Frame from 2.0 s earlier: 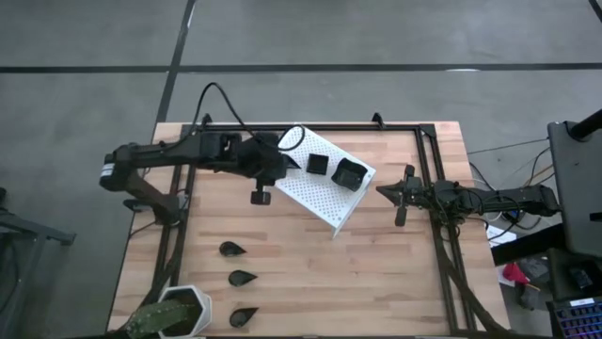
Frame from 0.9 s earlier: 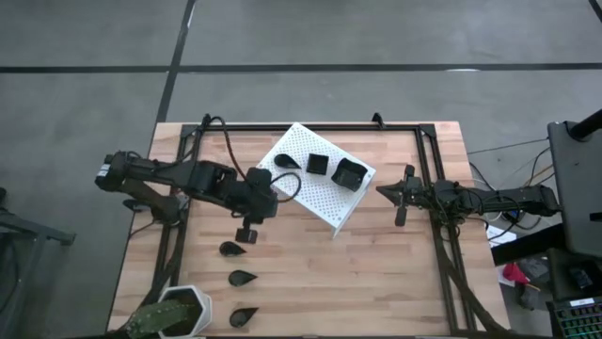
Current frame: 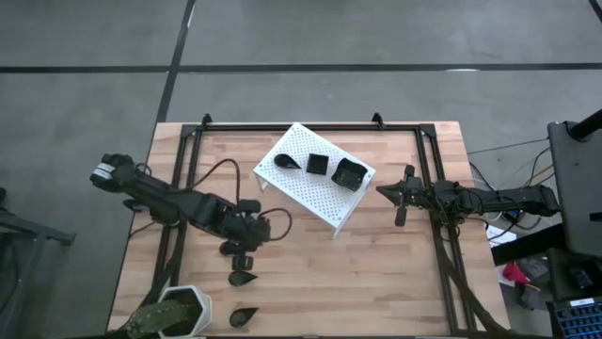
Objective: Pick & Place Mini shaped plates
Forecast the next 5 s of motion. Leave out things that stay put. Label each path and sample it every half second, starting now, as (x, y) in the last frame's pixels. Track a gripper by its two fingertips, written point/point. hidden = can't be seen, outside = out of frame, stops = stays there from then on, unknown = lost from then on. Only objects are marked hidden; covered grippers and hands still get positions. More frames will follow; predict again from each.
robot's left gripper: (264, 239)/(263, 242) (252, 251)/(252, 254) (250, 255)/(250, 259) (247, 262)/(247, 266) (243, 272)/(243, 276) (233, 262)/(233, 266) (232, 257)/(232, 261) stops

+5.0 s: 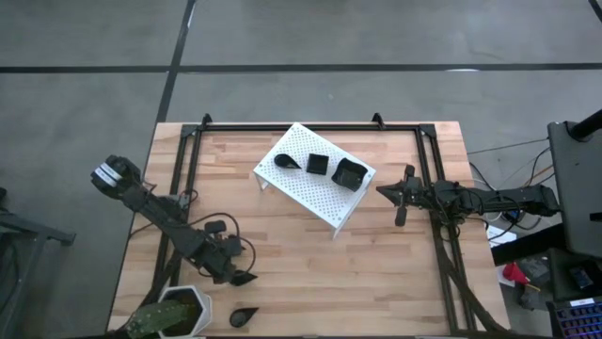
black teardrop mini plate: (231, 248) (233, 245) (246, 226) (257, 207) (268, 187) (278, 167) (284, 159) stops
robot's left gripper: (234, 256)/(234, 256) (237, 254)/(237, 254) (244, 236)/(244, 236) (262, 202)/(262, 202) (269, 174)/(269, 174) (280, 165)/(280, 165) (282, 162)/(282, 162) (281, 162)/(281, 162) (282, 160)/(282, 164) (278, 157)/(278, 161) (277, 158)/(277, 158)

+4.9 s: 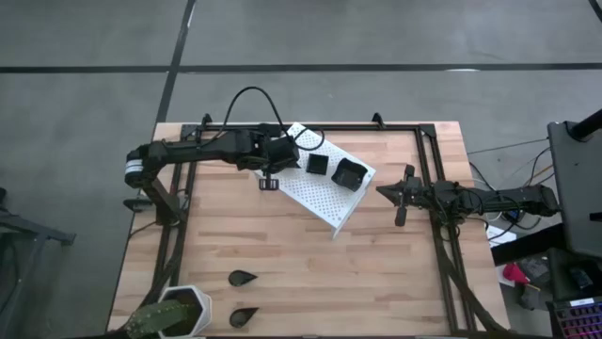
robot's left gripper: (277, 154)/(277, 157) (277, 159)/(277, 159) (273, 160)/(273, 160) (273, 192)/(274, 196) (266, 232)/(266, 238) (258, 254)/(259, 260) (250, 276)/(250, 282) (242, 288)/(242, 294) (242, 287)/(242, 292) (244, 287)/(244, 292) (245, 284)/(246, 289)

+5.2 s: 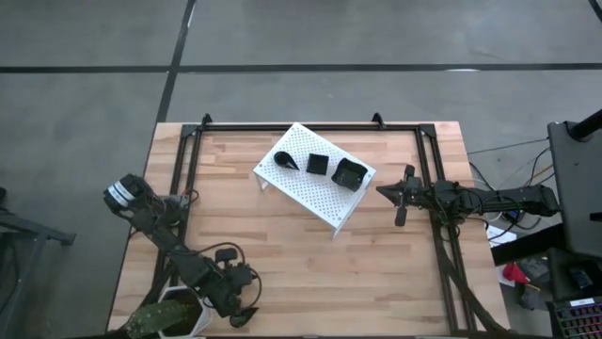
black teardrop mini plate: (242, 278) (242, 276) (246, 263) (262, 229) (271, 183) (282, 163) stops
robot's left gripper: (245, 285)/(246, 288) (247, 284)/(247, 284) (247, 264)/(247, 264) (262, 229)/(262, 229) (268, 184)/(268, 184) (279, 165)/(279, 165) (283, 161)/(283, 161) (281, 161)/(281, 161) (283, 161)/(283, 162) (279, 160)/(279, 165) (277, 180)/(277, 185)

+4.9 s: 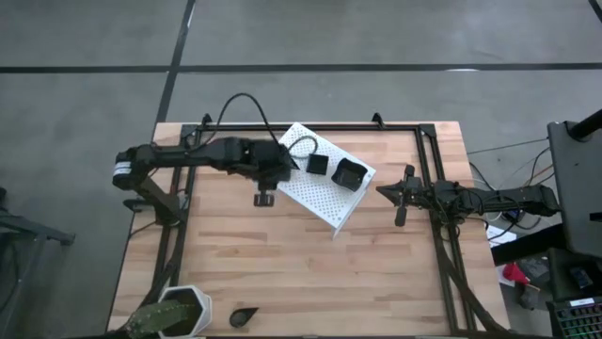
black teardrop mini plate: (243, 316) (243, 316) (243, 316) (243, 316) (243, 316) (243, 316) (243, 316) (243, 316) (243, 315) (245, 301) (250, 269)
robot's left gripper: (278, 174)/(278, 179) (274, 217)/(274, 222) (261, 263)/(260, 269) (247, 285)/(248, 290) (236, 307)/(236, 311) (240, 306)/(240, 311) (242, 308)/(242, 312) (244, 311)/(244, 315) (244, 313)/(244, 314) (247, 305)/(247, 305) (247, 267)/(247, 267)

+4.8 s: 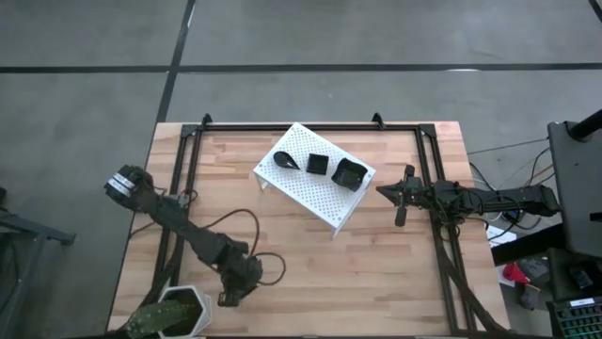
black teardrop mini plate: (245, 288) (258, 241) (270, 193) (276, 165) (287, 154) (291, 153) (291, 156) stops
robot's left gripper: (243, 285)/(243, 285) (254, 238)/(254, 238) (263, 183)/(263, 183) (266, 149)/(266, 149) (279, 139)/(279, 139) (281, 145)/(281, 145) (287, 148)/(287, 149) (285, 148)/(285, 148) (286, 149)/(286, 150) (283, 143)/(282, 147) (292, 160)/(292, 160)

